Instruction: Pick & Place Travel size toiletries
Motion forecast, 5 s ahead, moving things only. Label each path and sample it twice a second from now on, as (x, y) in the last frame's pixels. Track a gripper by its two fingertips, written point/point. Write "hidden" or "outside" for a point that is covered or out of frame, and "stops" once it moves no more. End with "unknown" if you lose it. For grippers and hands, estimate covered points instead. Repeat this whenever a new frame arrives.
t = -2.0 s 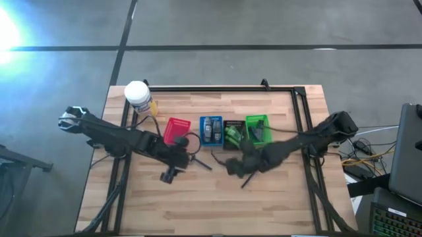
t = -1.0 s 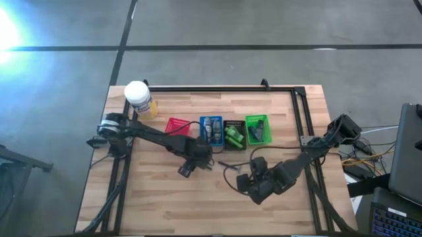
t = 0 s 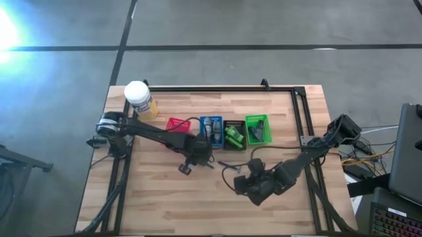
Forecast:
dark disposable razor: (203, 163) (206, 166) (209, 160) (210, 159) (210, 159) (209, 158) (209, 156) (208, 155) (203, 151) (191, 142) (178, 134)
robot's left gripper: (200, 159)/(200, 160) (201, 165)/(201, 166) (204, 160)/(203, 162) (205, 160)/(204, 161) (204, 160)/(204, 162) (205, 160)/(204, 162) (204, 155)/(202, 162) (204, 156)/(202, 163) (201, 156)/(200, 157) (193, 145)/(193, 146) (177, 131)/(178, 132)
robot's right gripper: (239, 182)/(247, 180) (224, 177)/(231, 170) (212, 168)/(220, 156) (212, 163)/(217, 155) (213, 159)/(216, 155) (214, 158)/(214, 158) (213, 155)/(213, 154) (210, 158)/(211, 157) (207, 159)/(209, 156) (206, 162)/(212, 153) (219, 157)/(231, 150)

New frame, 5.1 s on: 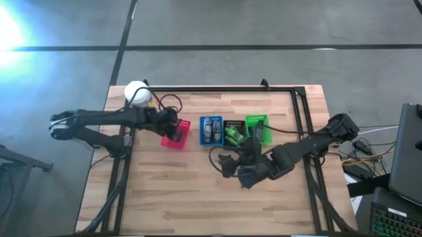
dark disposable razor: (249, 178) hidden hidden hidden hidden hidden hidden (249, 182) (242, 163) (232, 147) (219, 139)
robot's left gripper: (176, 131)/(177, 132) (176, 130)/(177, 131) (178, 133)/(180, 133) (177, 133)/(182, 134) (187, 127)/(189, 132) (187, 126)/(189, 131) (187, 125)/(189, 131) (189, 125)/(191, 131) (189, 124)/(192, 128) (204, 120)/(204, 122) (210, 121)/(210, 126)
robot's right gripper: (220, 157)/(232, 150) (221, 156)/(232, 150) (223, 157)/(233, 151) (226, 162)/(237, 155) (243, 179)/(256, 178) (245, 179)/(255, 182) (245, 179)/(253, 182) (250, 181)/(250, 181) (244, 172)/(244, 172) (228, 146)/(228, 146) (217, 137)/(217, 137)

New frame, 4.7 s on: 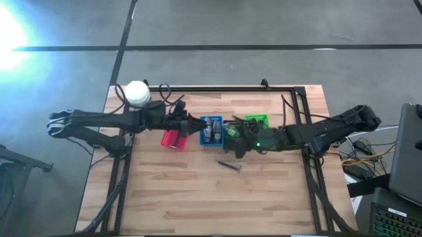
dark disposable razor: (226, 141) (215, 138) (210, 138) (209, 138) (207, 136) (193, 132) (176, 133) (174, 135) (173, 136) hidden (173, 136)
robot's left gripper: (205, 121)/(207, 124) (211, 123)/(210, 129) (211, 126)/(209, 132) (210, 127)/(209, 130) (210, 126)/(210, 127) (190, 125)/(191, 126) (176, 124)/(178, 124) (178, 128)/(180, 129) (177, 124)/(181, 125) (210, 149)/(210, 155) (228, 156)/(227, 164)
robot's right gripper: (225, 141)/(225, 141) (214, 138)/(214, 138) (206, 137)/(206, 137) (206, 138)/(206, 138) (207, 142)/(208, 141) (213, 149)/(220, 146) (219, 150)/(228, 146) (222, 151)/(230, 147) (226, 155)/(236, 150) (241, 148)/(249, 142) (259, 147)/(267, 143)

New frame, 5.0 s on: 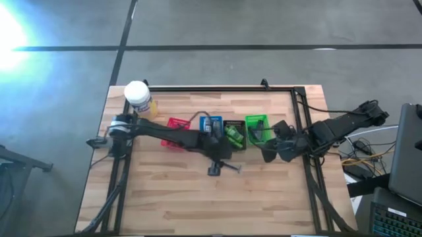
dark disposable razor: (230, 166) (230, 166) (230, 166) (230, 165) (230, 164) (230, 164) (228, 165) (231, 155) (224, 129) (214, 119) (213, 121)
robot's left gripper: (228, 156)/(227, 163) (235, 162)/(232, 171) (228, 162)/(226, 169) (234, 162)/(232, 166) (227, 160)/(226, 165) (224, 161)/(223, 164) (222, 162)/(221, 163) (223, 154)/(223, 155) (220, 128)/(220, 129) (211, 127)/(211, 128) (210, 130)/(210, 130)
robot's right gripper: (259, 147)/(266, 142) (262, 151)/(271, 145) (261, 151)/(271, 143) (262, 151)/(271, 144) (263, 150)/(272, 144) (262, 151)/(272, 143) (262, 151)/(271, 143) (260, 148)/(267, 140) (244, 140)/(249, 129) (219, 131)/(223, 120) (209, 128)/(213, 117)

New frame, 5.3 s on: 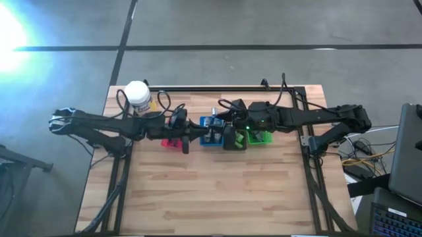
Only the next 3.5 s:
dark disposable razor: (212, 120) (194, 127) (175, 134) hidden hidden (177, 135) stops
robot's left gripper: (207, 127)/(207, 128) (182, 119)/(182, 120) (175, 136)/(176, 137) (173, 139)/(174, 139) (172, 138)/(176, 139) (186, 127)/(190, 130) (192, 123)/(195, 128) (190, 133)/(189, 139)
robot's right gripper: (210, 126)/(214, 118) (216, 129)/(222, 121) (220, 130)/(228, 122) (222, 134)/(229, 126) (223, 135)/(230, 126) (227, 138)/(234, 126) (249, 144)/(252, 130) (260, 163)/(255, 151)

